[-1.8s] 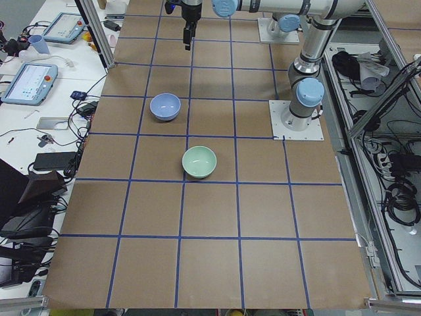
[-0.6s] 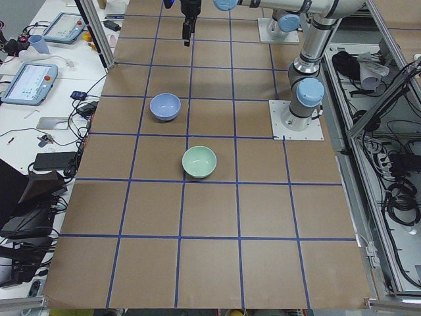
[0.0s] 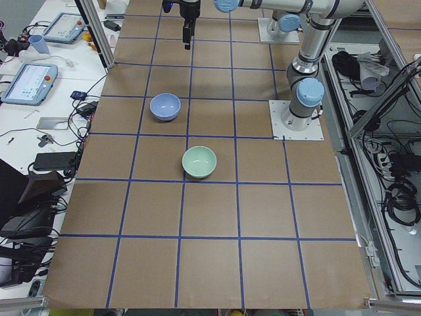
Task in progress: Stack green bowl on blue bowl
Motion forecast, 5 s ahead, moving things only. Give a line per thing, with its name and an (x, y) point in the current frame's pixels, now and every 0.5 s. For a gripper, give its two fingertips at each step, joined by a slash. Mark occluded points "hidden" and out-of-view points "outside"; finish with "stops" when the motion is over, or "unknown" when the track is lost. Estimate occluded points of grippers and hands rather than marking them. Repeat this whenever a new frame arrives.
black two-finger gripper: (187, 49)/(188, 44) (187, 50)/(188, 45) (187, 52)/(188, 46) (186, 70)/(186, 64) (184, 88)/(184, 81) (186, 117)/(186, 110) (188, 146)/(188, 138) (190, 175)/(191, 165) (195, 190)/(195, 180) (199, 190)/(199, 181) (199, 191)/(199, 181)

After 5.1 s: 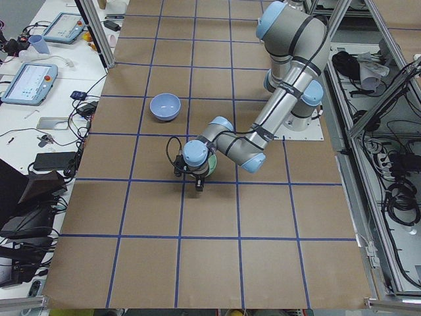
green bowl: (199, 162) (199, 162) (199, 162) (201, 161) (202, 160) (203, 159) (204, 157) (200, 151) (190, 137) (175, 117) (160, 96)
black two-finger gripper: (199, 191)/(199, 181) (199, 190)/(199, 179) (199, 188)/(199, 178) (200, 187)/(200, 177) (200, 185)/(200, 176) (201, 183)/(201, 175) (202, 179)/(202, 172) (198, 173)/(198, 166) (188, 157)/(188, 151) (174, 135)/(174, 129) (160, 112)/(160, 107)

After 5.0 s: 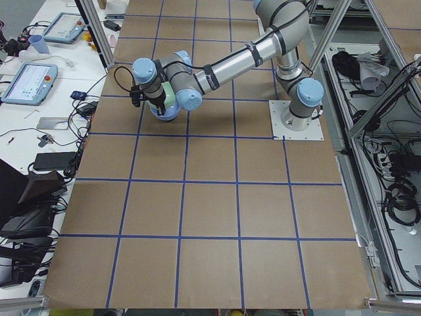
green bowl: (160, 96) (160, 97) (161, 98) (162, 99) (163, 102) (164, 104) stops
black two-finger gripper: (160, 112)/(160, 107) (161, 113)/(161, 108) (162, 115)/(162, 109) (163, 116)/(163, 111) (164, 117)/(164, 110) (166, 118)/(166, 110) (168, 109)/(168, 101) (171, 88)/(171, 82) (174, 68)/(175, 62) (180, 60)/(180, 55) (186, 54)/(186, 48)

